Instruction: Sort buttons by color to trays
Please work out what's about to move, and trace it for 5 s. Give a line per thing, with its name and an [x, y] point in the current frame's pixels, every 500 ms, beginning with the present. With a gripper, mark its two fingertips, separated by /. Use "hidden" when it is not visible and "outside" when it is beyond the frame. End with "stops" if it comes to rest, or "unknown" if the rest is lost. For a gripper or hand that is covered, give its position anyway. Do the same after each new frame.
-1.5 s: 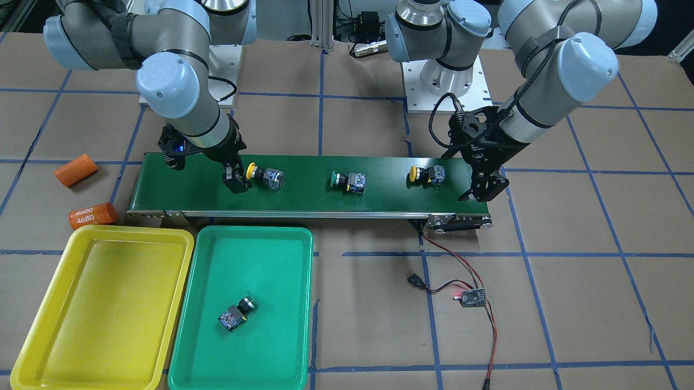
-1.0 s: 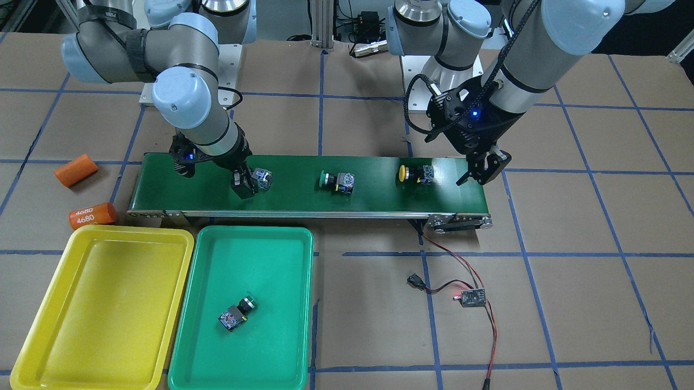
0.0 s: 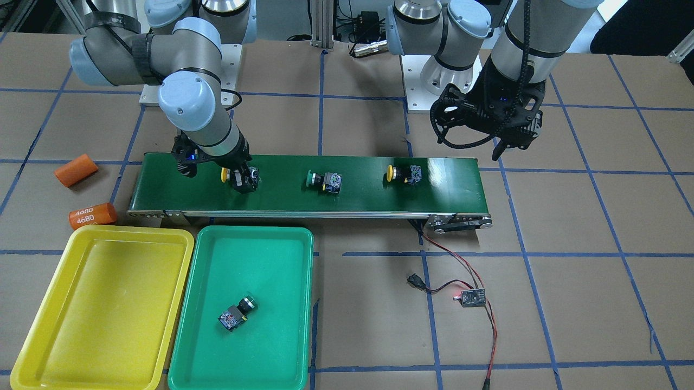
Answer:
yellow-capped push button: [240, 175] [216, 186] [192, 199] [150, 259] [147, 268] [150, 271] stops
green-capped push button: [324, 182] [317, 181] [309, 181] [299, 181] [291, 181] [282, 181] [274, 181] [265, 181] [256, 181] [247, 180] [239, 180]
yellow-capped push button: [404, 173] [397, 173] [389, 173] [379, 173] [371, 173] [363, 173] [355, 173] [346, 173] [337, 173] [329, 173] [321, 173]
robot's left gripper: [495, 155]/[444, 144] [504, 156]/[453, 156] [506, 154]/[455, 156] [510, 152]/[459, 153] [512, 152]/[460, 153] stops
robot's right gripper: [249, 184]/[245, 165] [227, 191]/[224, 179] [187, 222]/[183, 209] [161, 270]/[157, 257] [162, 280]/[154, 254] [168, 260]/[156, 222] [201, 202]/[193, 164] [207, 176]/[205, 140] [219, 184]/[217, 148] [225, 196]/[222, 160] [227, 205]/[224, 169]

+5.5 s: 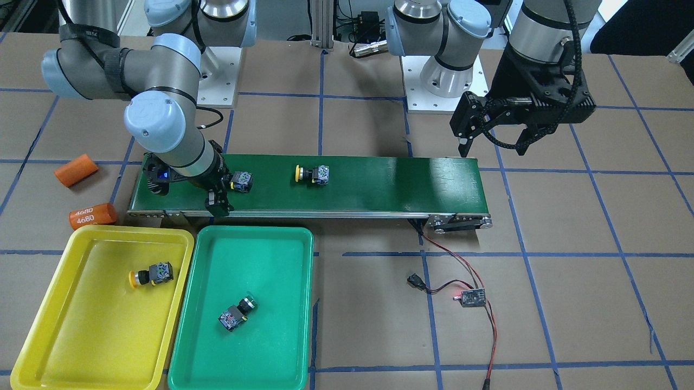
green-capped push button: [233, 181] [226, 181] [220, 182] [213, 189] [207, 198] [209, 215] [239, 257] [242, 262] [245, 266] [248, 271] [248, 271]
yellow-capped push button: [312, 173] [304, 173] [296, 172] [287, 172] [279, 172] [270, 172] [262, 172] [253, 172] [245, 172] [237, 172] [228, 173]
robot's right gripper: [228, 207]/[225, 172] [225, 200]/[222, 165] [219, 192]/[214, 157] [215, 193]/[210, 160] [211, 196]/[208, 180] [213, 235]/[211, 218] [246, 271]/[242, 250] [241, 259]/[234, 223] [232, 202]/[229, 164] stops

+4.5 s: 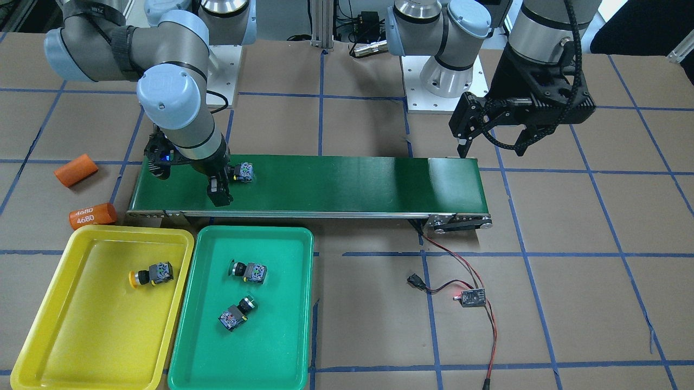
yellow-capped push button: [236, 172] [228, 173] [220, 174] [211, 174] [196, 184] [173, 205] [119, 261] [108, 283] [108, 298] [107, 312] [107, 316]
robot's right gripper: [227, 197]/[225, 161] [228, 197]/[226, 162] [227, 193]/[223, 159] [218, 187]/[212, 164] [211, 189]/[207, 173] [175, 214]/[171, 197] [122, 273]/[115, 256] [115, 291]/[102, 255] [141, 215]/[116, 181] [195, 142]/[149, 128] [198, 127]/[147, 120]

